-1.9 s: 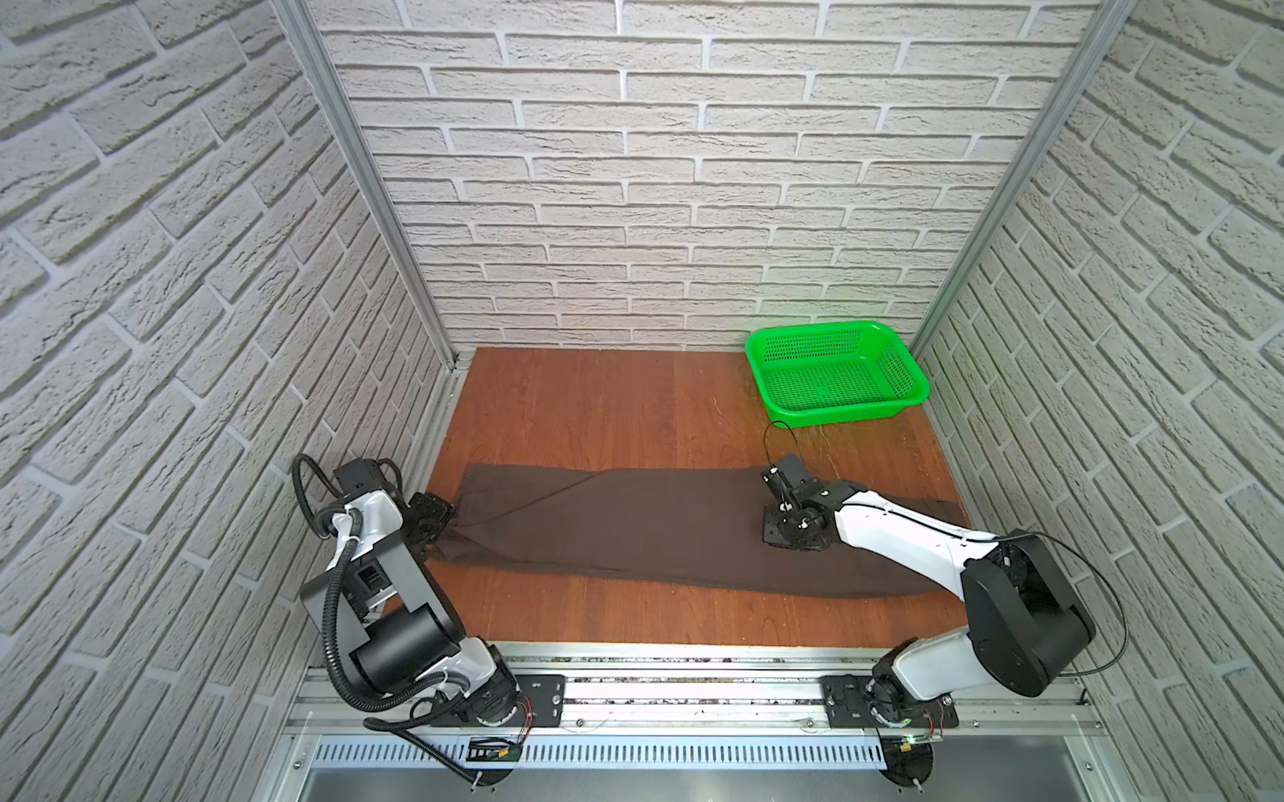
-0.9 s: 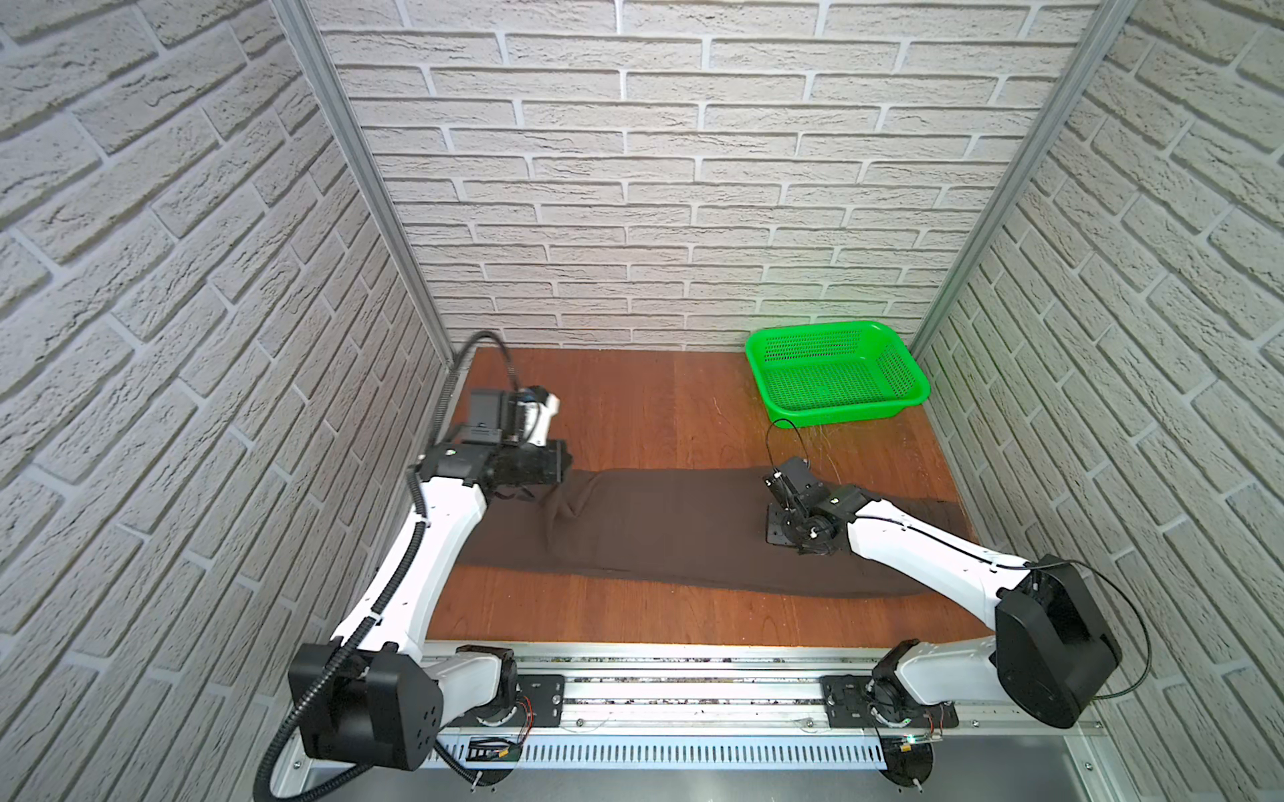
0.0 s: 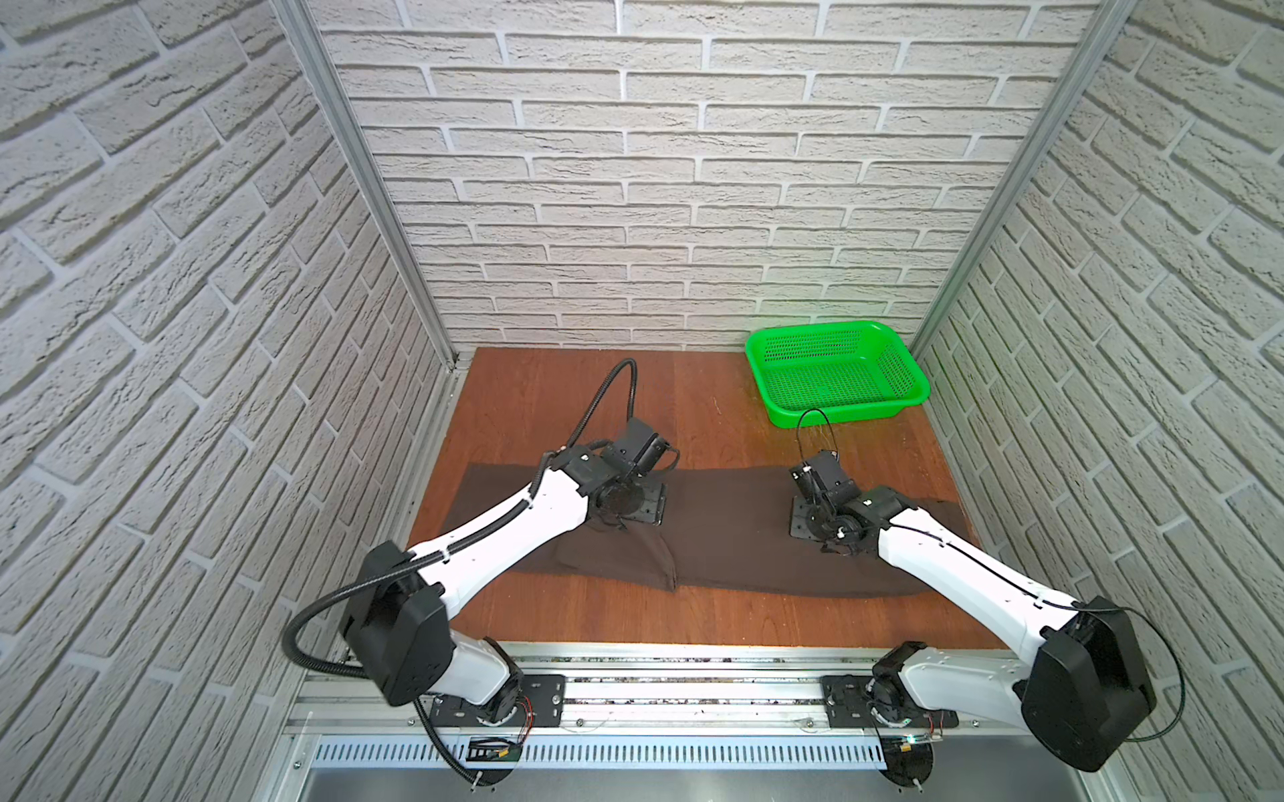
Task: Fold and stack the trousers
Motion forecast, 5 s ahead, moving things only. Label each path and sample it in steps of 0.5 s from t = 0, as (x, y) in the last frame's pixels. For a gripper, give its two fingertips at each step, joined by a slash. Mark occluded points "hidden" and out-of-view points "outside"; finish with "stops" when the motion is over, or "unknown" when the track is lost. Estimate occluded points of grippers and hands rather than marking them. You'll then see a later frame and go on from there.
left gripper: (660, 519)/(650, 525) (688, 501)/(678, 505) (684, 502)/(673, 506) (691, 502)/(679, 506) (738, 497)/(725, 501) (752, 508)/(740, 512) (758, 529)/(746, 533) (758, 532)/(746, 536) (695, 519)/(683, 523) (591, 495)/(579, 498) (521, 479)/(510, 481)
right gripper: (796, 519)/(795, 537) (805, 521)/(805, 539) (810, 524)/(809, 542) (816, 525)/(814, 543) (823, 523)/(821, 541) (834, 523)/(832, 541) (839, 523)/(837, 541) (837, 526)/(835, 544) (832, 528)/(830, 546) (825, 529)/(823, 547) (820, 529)/(818, 546)

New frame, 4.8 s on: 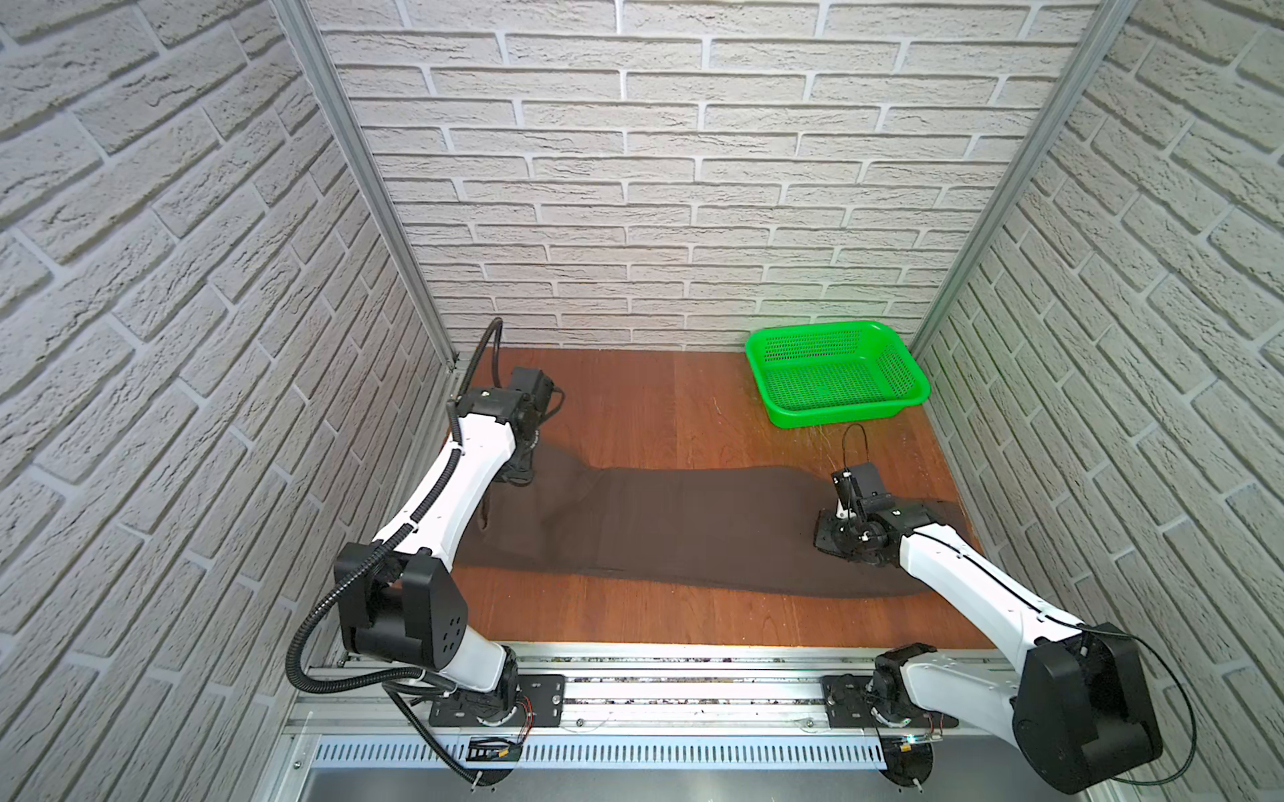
left gripper: (528, 481)/(516, 483) (512, 476)/(501, 479) (497, 470)/(486, 474) (490, 458)/(479, 460) (516, 487)/(502, 498) (520, 492)/(506, 506) (518, 463)/(510, 480) (508, 438)/(506, 458) (469, 452)/(468, 472) (453, 469)/(453, 489) (461, 467)/(463, 485)
right gripper: (821, 529)/(819, 547) (819, 528)/(817, 545) (817, 526)/(815, 543) (815, 517)/(813, 533) (811, 508)/(809, 525) (809, 502)/(807, 518) (799, 506)/(797, 523) (785, 512)/(783, 530) (756, 517)/(755, 535) (736, 519)/(736, 537) (728, 513)/(728, 531)

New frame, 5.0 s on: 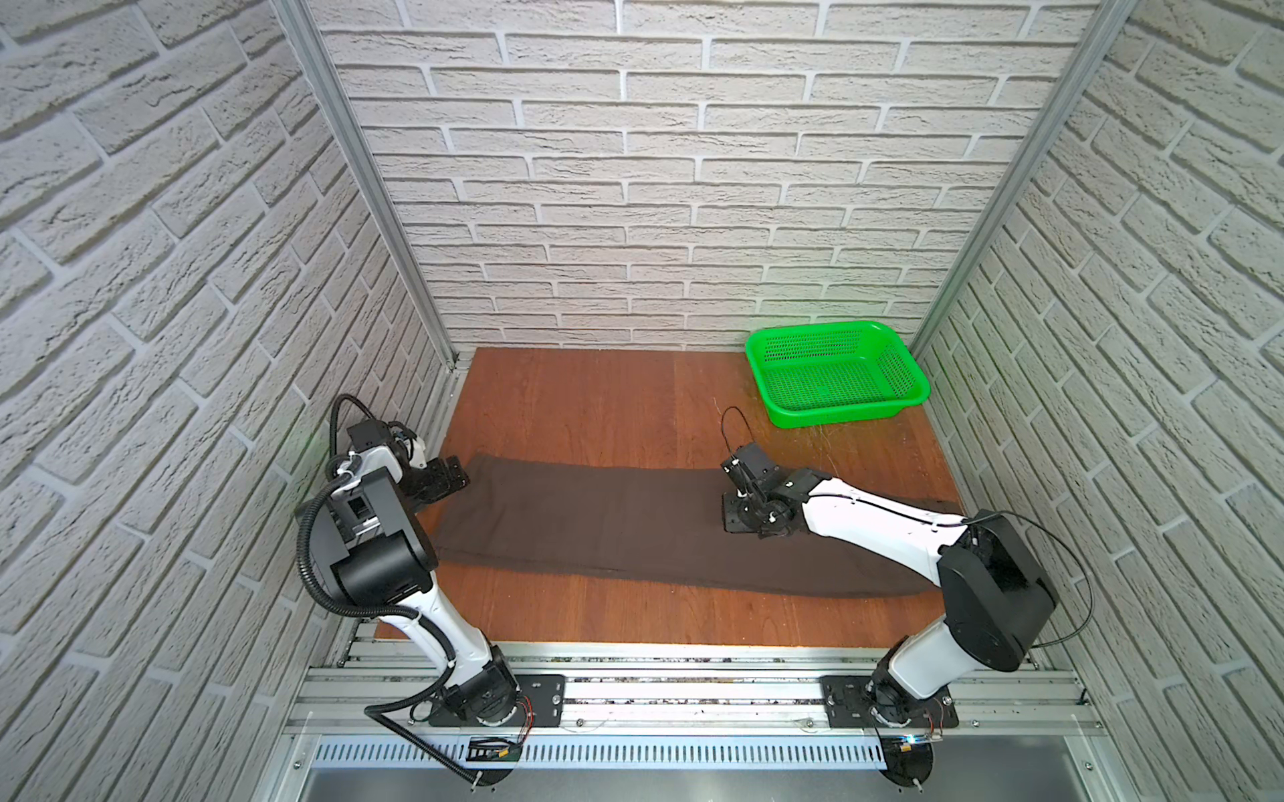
brown trousers: (694, 529) (694, 529) (694, 529) (694, 529) (684, 529) (648, 520) (654, 520) (673, 521) (684, 521) (692, 521) (695, 523)
left gripper: (461, 467)/(463, 485) (471, 475)/(471, 492) (481, 483)/(478, 499) (492, 491)/(485, 505) (479, 487)/(473, 501) (442, 464)/(436, 477) (472, 457)/(466, 468) (539, 458)/(532, 468) (584, 474)/(575, 482) (622, 491)/(612, 497) (639, 492)/(629, 498)

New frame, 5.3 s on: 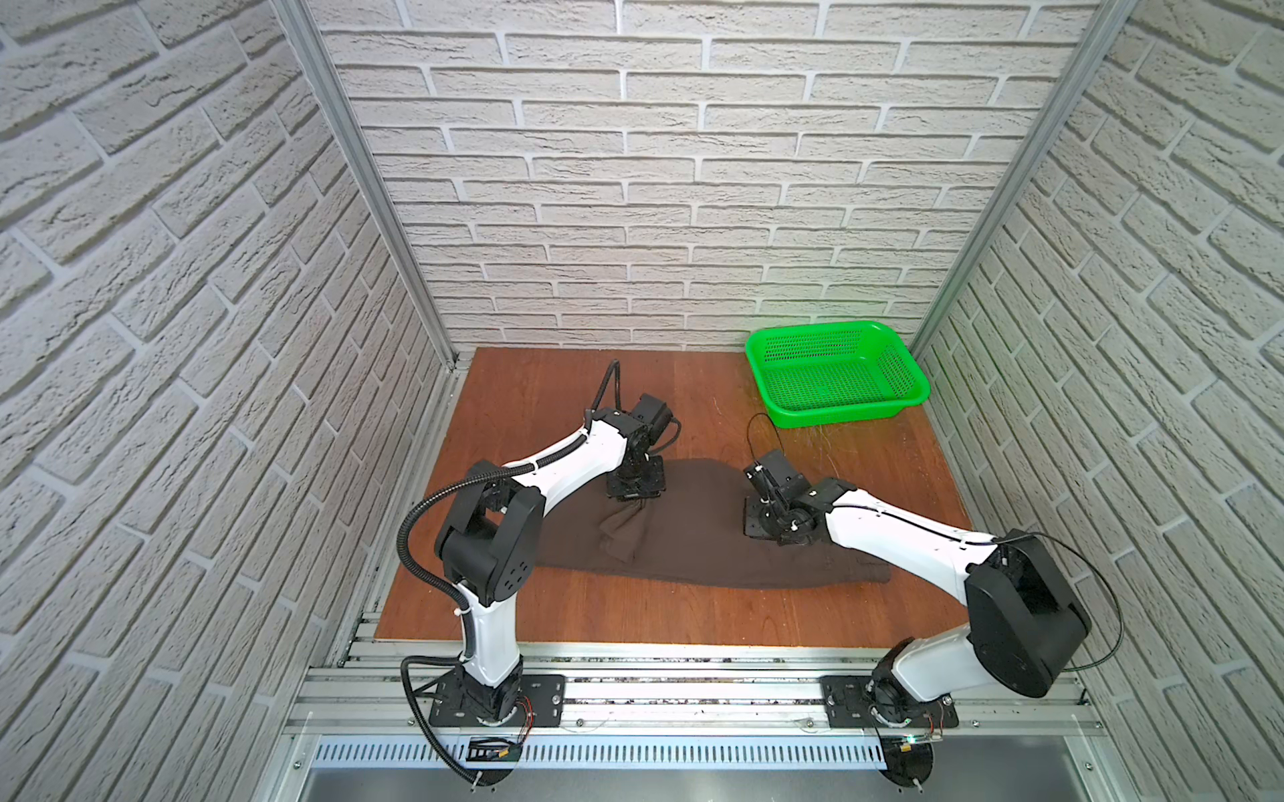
left gripper: (650, 493)/(640, 499) (662, 469)/(652, 481) (658, 496)/(646, 508) (681, 504)/(670, 514) (709, 482)/(699, 494) (684, 483)/(673, 495) (732, 483)/(720, 495) (628, 425)/(618, 443) (561, 460)/(553, 477) (549, 488)/(531, 509) (551, 503)/(531, 519)

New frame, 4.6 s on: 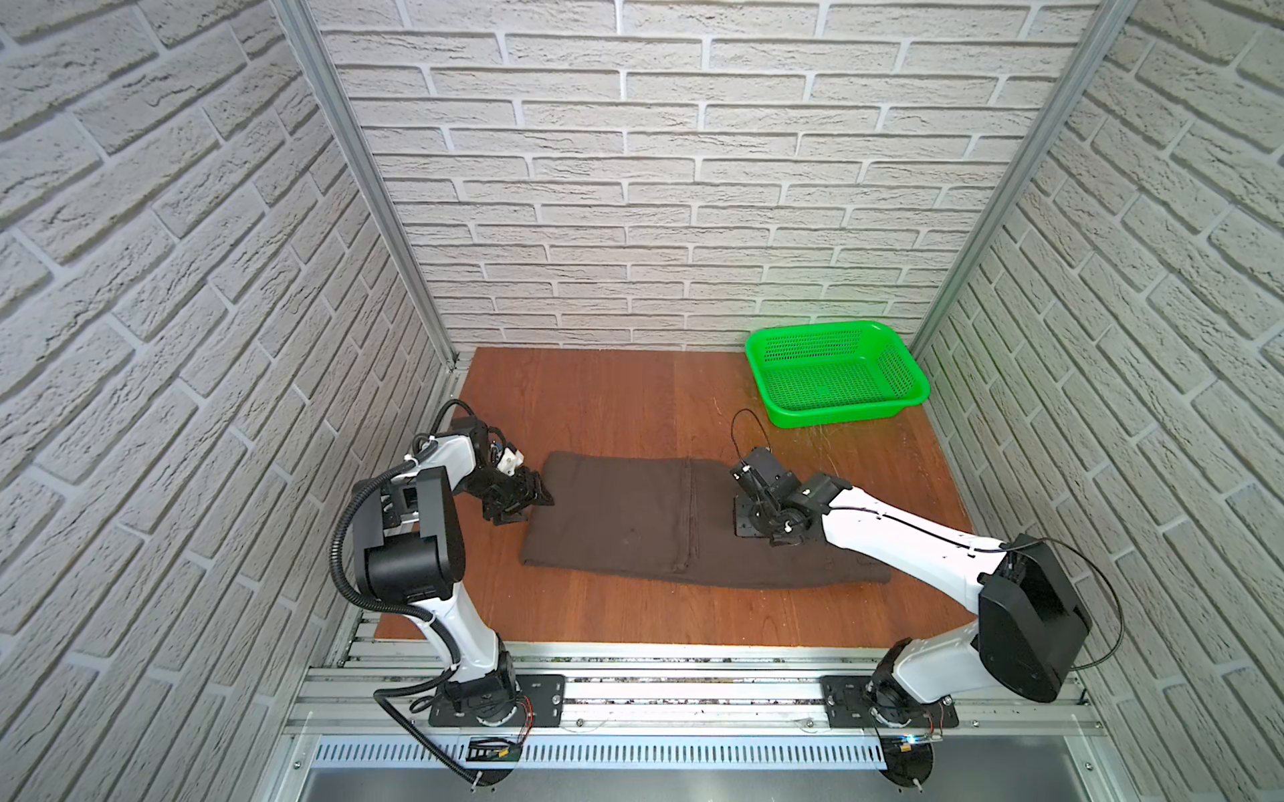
brown trousers: (696, 521) (696, 521) (684, 518) (644, 513) (624, 509) (620, 505) (605, 503) (586, 503) (590, 503) (605, 505) (624, 509)
left gripper: (550, 495)/(528, 517) (551, 507)/(533, 521) (538, 502)/(528, 511) (508, 488)/(502, 498) (494, 478)/(488, 490) (489, 472)/(483, 484) (480, 466)/(474, 478) (472, 461)/(466, 473) (479, 463)/(473, 475) (502, 462)/(495, 474) (557, 468)/(548, 479)
right gripper: (738, 517)/(738, 535) (738, 517)/(738, 535) (738, 517)/(738, 535) (767, 494)/(766, 512) (774, 487)/(772, 502) (770, 488)/(768, 502) (772, 493)/(769, 508) (774, 503)/(770, 519) (767, 497)/(763, 512) (755, 497)/(750, 510) (744, 501)/(738, 513)

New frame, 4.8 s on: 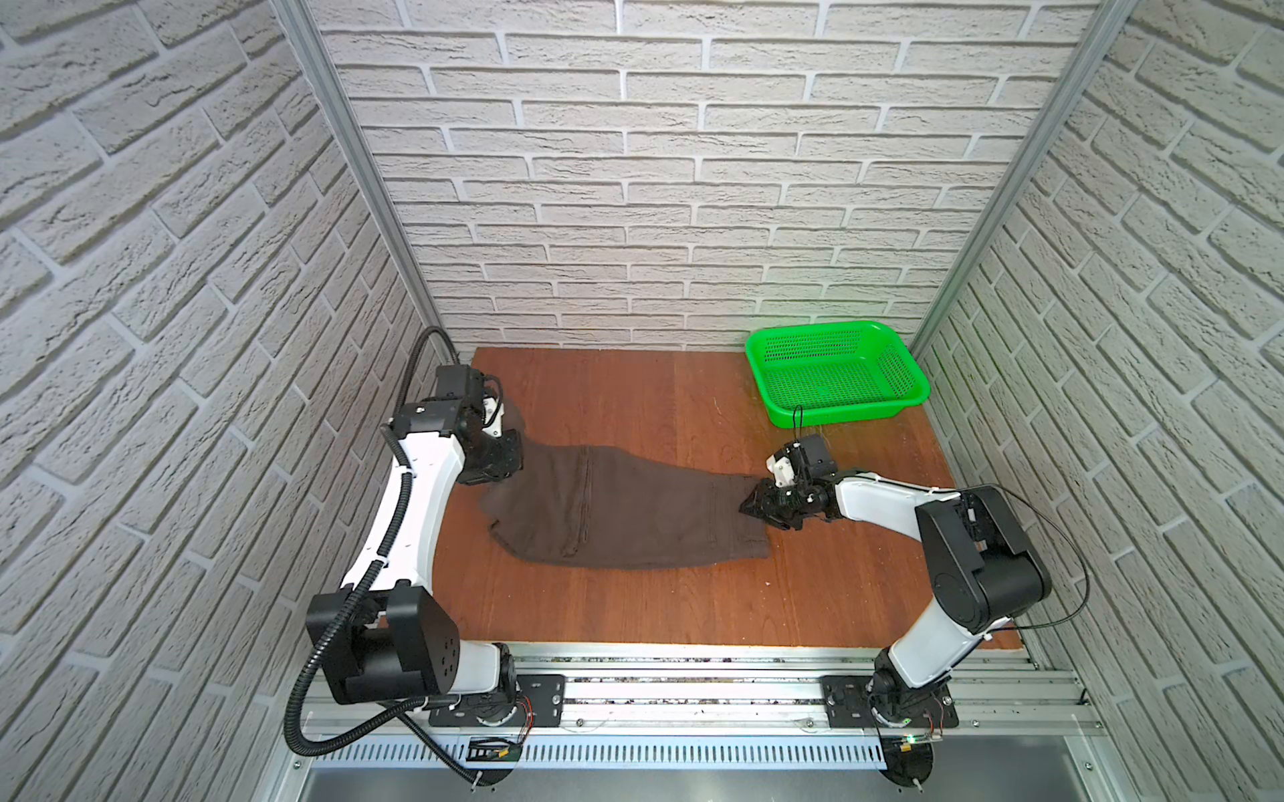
brown trousers: (616, 507) (633, 512) (651, 516) (656, 515) (658, 514) (658, 513) (658, 513) (658, 513) (658, 507) (666, 515) (678, 517)
left gripper: (520, 461)/(512, 473) (599, 476)/(590, 485) (678, 490)/(668, 497) (712, 492)/(701, 498) (724, 487)/(709, 493) (713, 479)/(693, 488) (662, 497)/(640, 507) (648, 501)/(624, 511) (636, 503)/(612, 513) (627, 502)/(607, 512) (623, 505)/(604, 513)
right gripper: (746, 499)/(740, 511) (741, 502)/(735, 514) (735, 505)/(729, 517) (734, 503)/(729, 516) (747, 498)/(741, 511) (754, 476)/(755, 491) (730, 485)/(726, 499) (718, 483)/(714, 497) (718, 475)/(718, 489) (736, 496)/(736, 510) (748, 500)/(748, 516)

